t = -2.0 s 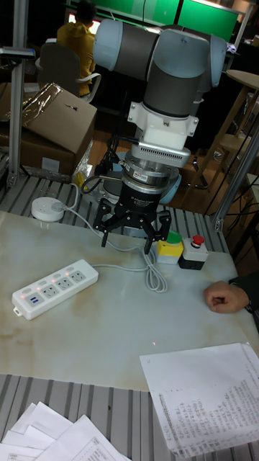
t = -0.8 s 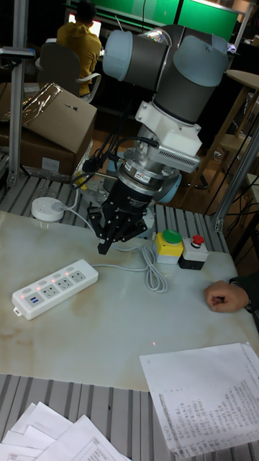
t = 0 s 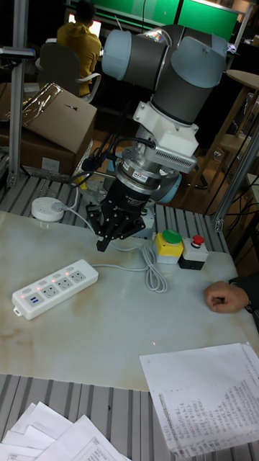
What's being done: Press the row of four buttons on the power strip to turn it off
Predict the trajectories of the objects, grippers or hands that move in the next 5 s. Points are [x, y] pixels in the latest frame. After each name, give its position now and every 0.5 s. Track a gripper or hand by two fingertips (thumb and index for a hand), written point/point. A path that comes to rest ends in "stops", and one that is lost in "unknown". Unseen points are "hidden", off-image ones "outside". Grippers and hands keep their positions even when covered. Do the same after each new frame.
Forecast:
white power strip: [55, 289] [55, 289] [55, 289] [55, 289] [55, 289] [55, 289] [55, 289] [54, 290] [58, 291] [62, 291] [64, 292]
grey power cord: [142, 263] [142, 263] [142, 263] [142, 263] [142, 263] [142, 263] [142, 263] [142, 264] [144, 264] [147, 264] [148, 264]
black two-finger gripper: [99, 250]/[103, 251] [98, 248]/[102, 250] [97, 246]/[100, 248] [92, 242]/[96, 243] [91, 239]/[95, 240] [87, 240]/[91, 241] [80, 243]/[84, 244] [74, 244]/[77, 245] [73, 251]/[77, 253] [75, 261]/[78, 262] [83, 270]/[86, 271]
human hand on the left: [212, 309]/[216, 302] [212, 309]/[216, 302] [212, 308]/[217, 302] [214, 307]/[218, 302] [215, 307]/[219, 302] [188, 297]/[185, 288] [155, 285]/[143, 271] [119, 282]/[105, 265] [119, 287]/[106, 274] [128, 294]/[116, 286] [132, 298]/[121, 292]

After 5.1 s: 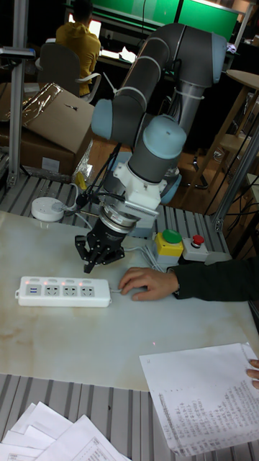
white power strip: [64, 292] [65, 292] [65, 293] [66, 293] [72, 296] [78, 299] [78, 300] [79, 299] [86, 304] [90, 306] [89, 306]
black two-finger gripper: [85, 272]/[88, 273] [87, 281]/[91, 282] [88, 283]/[91, 284] [94, 280]/[97, 281] [90, 283]/[93, 284] [83, 289]/[86, 290] [81, 293]/[85, 294] [87, 289]/[91, 291] [84, 288]/[88, 289] [79, 291]/[82, 292] [78, 292]/[82, 294]
human hand on the left: [132, 298]/[121, 293] [134, 300]/[122, 294] [133, 300]/[123, 295] [133, 299]/[124, 295] [135, 301]/[130, 297] [137, 303]/[136, 299] [138, 303]/[136, 299] [136, 302]/[135, 298] [140, 306]/[137, 301] [142, 308]/[139, 303] [141, 308]/[138, 303]

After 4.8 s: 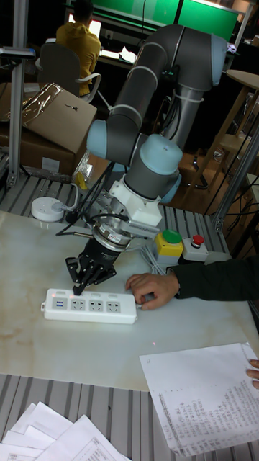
white power strip: [90, 306] [88, 306] [87, 307] [76, 309] [69, 310] [64, 311] [59, 312] stops
grey power cord: [152, 267] [152, 267] [152, 267] [151, 267] [149, 267] [148, 267] [146, 267] stops
black two-finger gripper: [75, 294]/[79, 295] [82, 289]/[85, 291] [88, 285]/[92, 286] [72, 289]/[76, 290] [57, 293]/[61, 295] [43, 298]/[47, 300] [28, 304]/[32, 306] [22, 306]/[26, 308] [21, 308]/[25, 309] [21, 309]/[25, 310] [25, 303]/[29, 304]
human hand on the left: [142, 308]/[139, 303] [140, 307]/[137, 302] [138, 307]/[136, 302] [139, 309]/[124, 302] [140, 310]/[119, 301] [140, 311]/[117, 299] [141, 312]/[116, 298] stops

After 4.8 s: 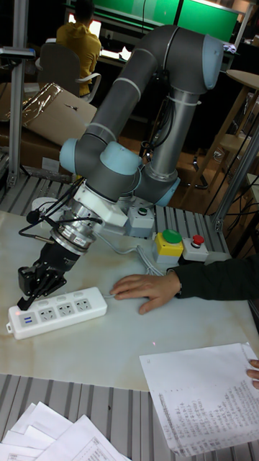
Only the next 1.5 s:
black two-finger gripper: [21, 309]/[25, 310] [31, 294]/[35, 295] [46, 280]/[50, 281] [64, 270]/[68, 271]

